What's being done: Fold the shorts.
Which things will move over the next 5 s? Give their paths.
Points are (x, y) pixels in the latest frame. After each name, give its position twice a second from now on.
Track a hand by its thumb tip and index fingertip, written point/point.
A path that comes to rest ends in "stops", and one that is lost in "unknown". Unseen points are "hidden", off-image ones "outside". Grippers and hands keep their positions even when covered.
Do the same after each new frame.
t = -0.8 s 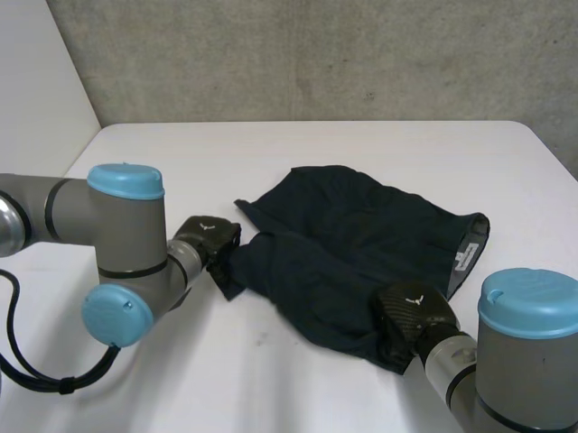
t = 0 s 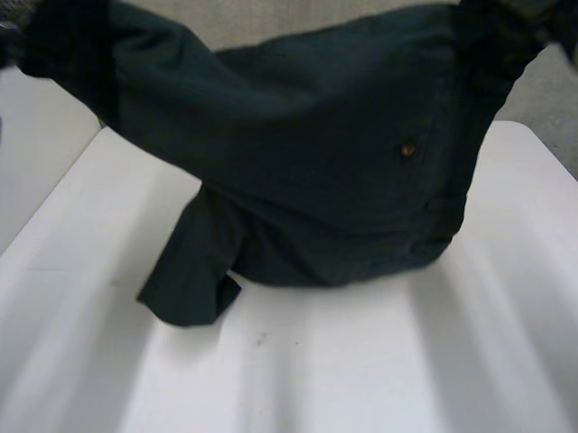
dark green shorts: (298, 147) (292, 67) (284, 116) (278, 225) (279, 224) (279, 224) (277, 216) (279, 226) (285, 251) (285, 247) (285, 243)
left robot hand: (70, 69)/(85, 36) outside outside (150, 283)/(155, 205) (166, 271)/(173, 215) (182, 258)/(192, 224) (161, 245)/(171, 221) (141, 265)/(153, 231) (152, 306)/(171, 255) (157, 301)/(175, 253) (162, 297)/(180, 251)
right robot hand: (483, 48)/(471, 18) outside outside (380, 292)/(362, 271) (385, 279)/(371, 258) (391, 266)/(379, 244) (399, 233)/(388, 212) (402, 239)/(390, 217) (398, 286)/(385, 261) (401, 275)/(389, 252) (404, 264)/(392, 242)

